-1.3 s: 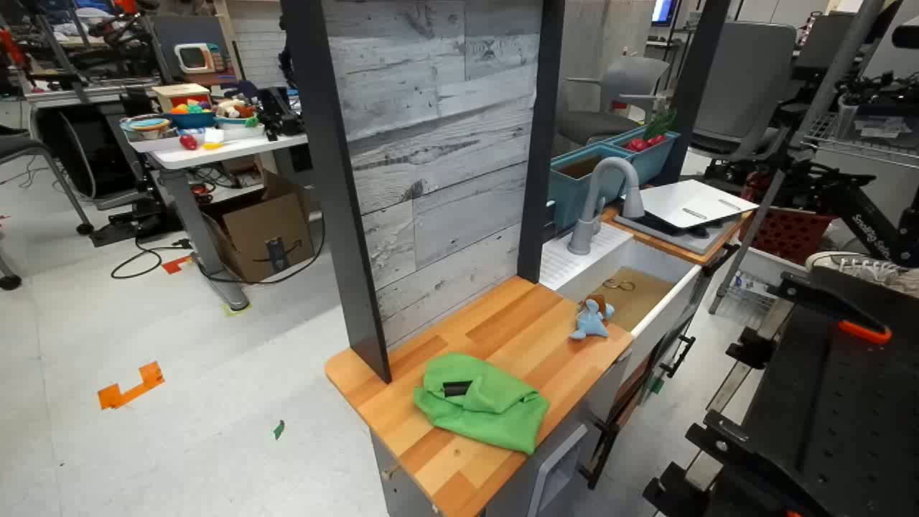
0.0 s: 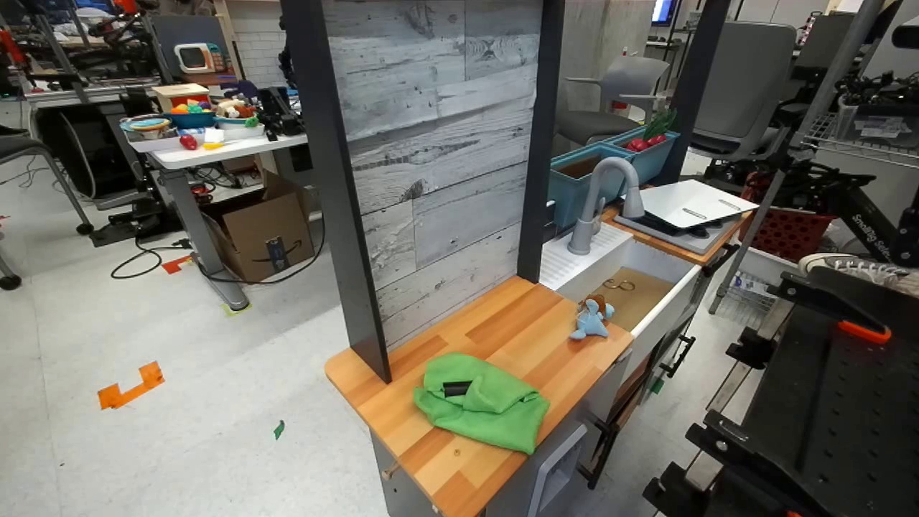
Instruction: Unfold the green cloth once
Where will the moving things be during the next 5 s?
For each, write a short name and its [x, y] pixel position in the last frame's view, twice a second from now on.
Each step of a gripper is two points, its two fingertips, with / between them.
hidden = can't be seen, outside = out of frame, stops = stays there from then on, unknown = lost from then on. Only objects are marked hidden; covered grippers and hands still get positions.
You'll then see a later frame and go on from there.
gripper: outside [854, 80]/[887, 91] [666, 203]/[646, 231] [619, 238]/[589, 268] [621, 238]/[592, 268] [602, 257]/[570, 290] [545, 319]/[508, 356] [507, 368]/[467, 410] [481, 389]/[455, 415] [467, 399]/[464, 401] [469, 361]/[467, 363]

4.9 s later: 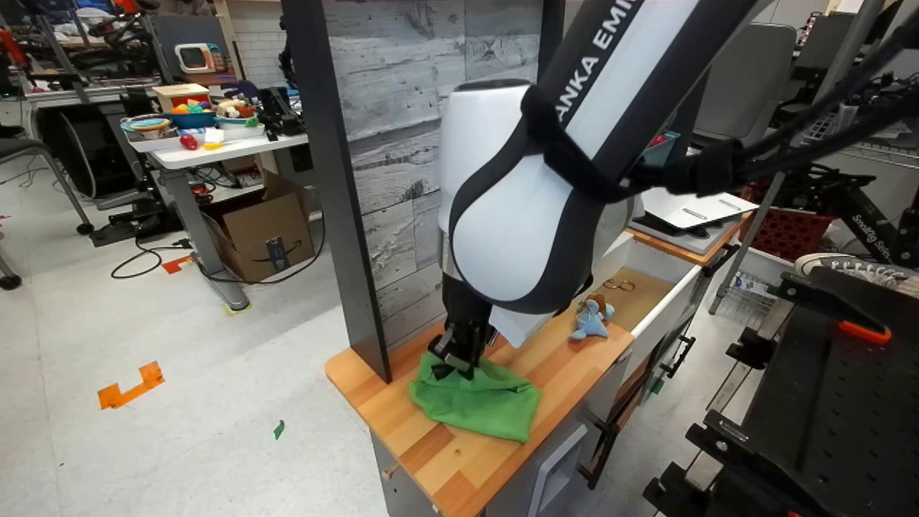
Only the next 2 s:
green cloth: [475, 395] [490, 382] [505, 369] stops
gripper: [469, 372]/[468, 374] [489, 295]/[487, 296] [546, 321]/[544, 323] [561, 346]/[558, 347] [583, 328]/[562, 343]

